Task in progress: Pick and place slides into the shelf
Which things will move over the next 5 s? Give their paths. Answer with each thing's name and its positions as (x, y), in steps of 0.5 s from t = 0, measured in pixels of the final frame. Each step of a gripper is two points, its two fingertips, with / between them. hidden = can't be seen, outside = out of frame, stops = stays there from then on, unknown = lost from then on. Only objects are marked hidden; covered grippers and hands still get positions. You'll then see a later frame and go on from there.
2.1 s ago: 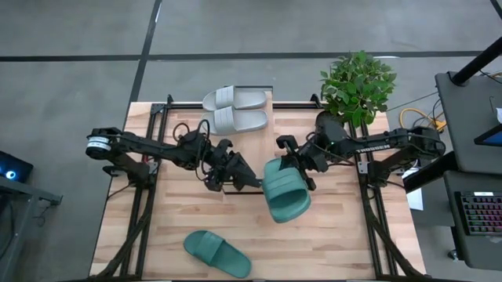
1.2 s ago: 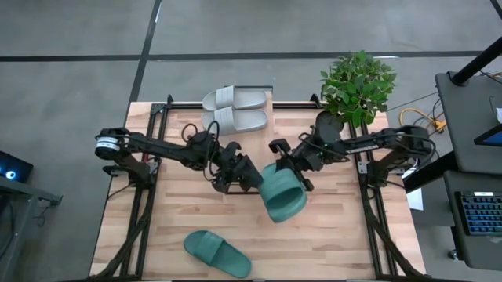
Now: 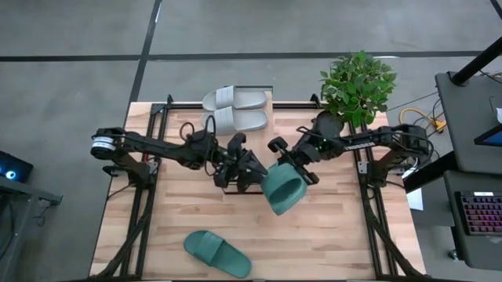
green slide sandal: (283, 187) (280, 186) (279, 184) (281, 178) (279, 164) (277, 154) (272, 149) (262, 145) (250, 133) (246, 129) (247, 130)
robot's left gripper: (267, 174)/(268, 181) (265, 173)/(264, 181) (265, 176)/(265, 177) (266, 167)/(266, 168) (262, 157)/(262, 157) (260, 145)/(260, 145) (258, 137)/(258, 137) (247, 134)/(247, 134) (234, 122)/(234, 122) (234, 121)/(234, 121) (236, 125)/(236, 125)
robot's right gripper: (280, 182)/(278, 180) (278, 176)/(276, 174) (274, 175)/(272, 173) (272, 172)/(265, 163) (271, 171)/(266, 162) (271, 168)/(265, 160) (271, 166)/(265, 157) (270, 156)/(263, 142) (276, 152)/(268, 137) (284, 151)/(277, 135) (290, 148)/(284, 132)

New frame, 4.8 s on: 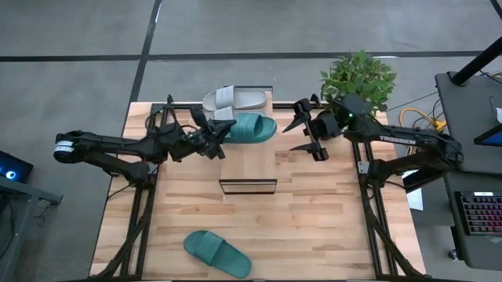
green slide sandal: (246, 128) (249, 133) (252, 139) (253, 141) (253, 138) (254, 141) (253, 143) (252, 146) stops
robot's left gripper: (236, 121)/(236, 121) (237, 131)/(237, 131) (244, 135)/(244, 135) (254, 137)/(254, 137) (255, 133)/(255, 134) (254, 131)/(254, 136) (255, 128)/(254, 138) (252, 129)/(250, 139) (240, 133)/(240, 147) (222, 154)/(222, 159) (214, 154)/(214, 155)
robot's right gripper: (289, 148)/(283, 133) (290, 148)/(284, 132) (289, 149)/(283, 134) (290, 149)/(283, 134) (293, 150)/(287, 134) (293, 150)/(286, 135) (293, 151)/(286, 135) (292, 152)/(285, 137) (291, 155)/(285, 140) (282, 158)/(278, 146) (279, 162)/(274, 152)

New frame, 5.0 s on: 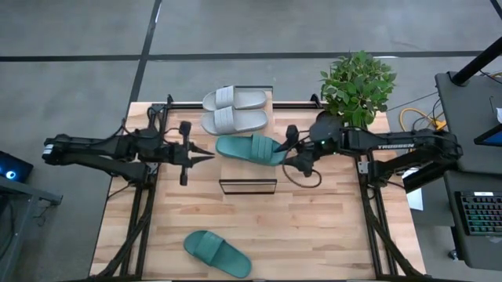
robot's right gripper: (279, 162)/(274, 152) (287, 178)/(281, 168) (285, 171)/(281, 162) (282, 165)/(280, 160) (278, 159)/(277, 157) (279, 149)/(279, 148) (281, 144)/(280, 143) (282, 141)/(281, 139) (283, 144)/(282, 138) (287, 145)/(285, 137) (291, 147)/(291, 137)

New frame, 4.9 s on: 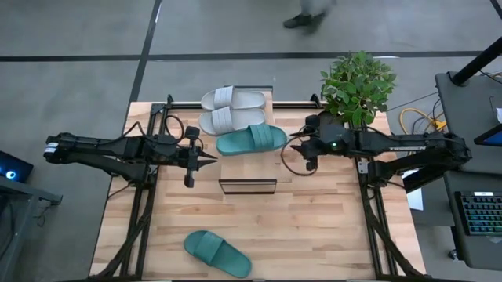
robot's left gripper: (217, 158)/(217, 159) (217, 158)/(217, 159) (215, 157)/(215, 158) (212, 176)/(212, 177) (200, 193)/(200, 193) (196, 208)/(199, 213) (200, 227)/(205, 234) (201, 247)/(207, 254) (194, 244)/(201, 251) (198, 242)/(204, 249) (204, 250)/(209, 258)
robot's right gripper: (290, 145)/(290, 136) (297, 180)/(293, 171) (291, 185)/(290, 184) (289, 190)/(288, 190) (288, 191)/(288, 190) (291, 191)/(291, 190) (296, 192)/(296, 192) stops

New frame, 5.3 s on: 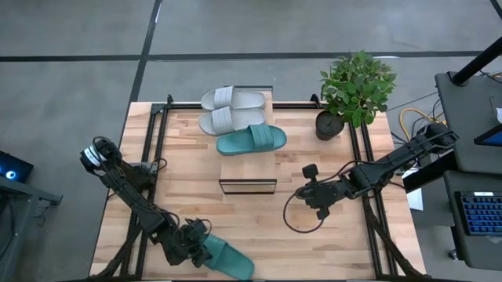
green slide sandal: (220, 255) (224, 250) (228, 245) (232, 222) (231, 204) (233, 197) (236, 190) (240, 183) (244, 180) (247, 179) (254, 175)
robot's left gripper: (206, 251)/(211, 259) (211, 247)/(213, 249) (218, 241)/(218, 241) (220, 220)/(220, 220) (218, 209)/(218, 209) (221, 201)/(221, 201) (225, 190)/(225, 190) (230, 189)/(230, 189) (233, 188)/(233, 188) (234, 189)/(234, 190) (233, 187)/(236, 198)
robot's right gripper: (297, 194)/(297, 194) (297, 194)/(297, 194) (293, 194)/(293, 194) (288, 198)/(288, 198) (293, 213)/(292, 210) (283, 200)/(280, 185) (277, 196)/(273, 180) (272, 186)/(270, 170) (271, 181)/(270, 167) (273, 177)/(273, 174) (279, 172)/(279, 169)

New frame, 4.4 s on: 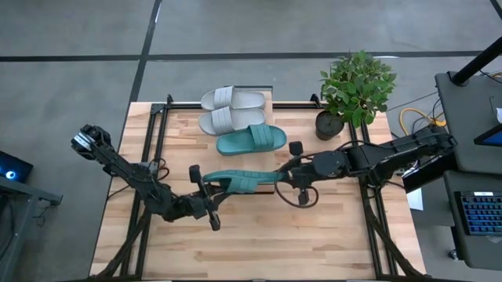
green slide sandal: (246, 180) (253, 176) (260, 172) (264, 169) (268, 171) (271, 173) (271, 170) (271, 169) (271, 170) (271, 169) (268, 164)
robot's left gripper: (234, 189)/(234, 189) (234, 190)/(236, 199) (228, 177)/(233, 186) (228, 175)/(231, 179) (224, 163)/(227, 168) (227, 166)/(227, 167) (236, 166)/(234, 164) (243, 159)/(241, 156) (244, 150)/(244, 150) (246, 149)/(246, 149) (240, 141)/(240, 142)
robot's right gripper: (273, 177)/(273, 174) (277, 173)/(277, 170) (286, 169)/(286, 166) (290, 169)/(290, 166) (298, 167)/(298, 164) (295, 182)/(295, 180) (294, 180)/(294, 178) (294, 181)/(294, 179) (295, 184)/(294, 181) (295, 184)/(294, 181) (301, 183)/(299, 172)

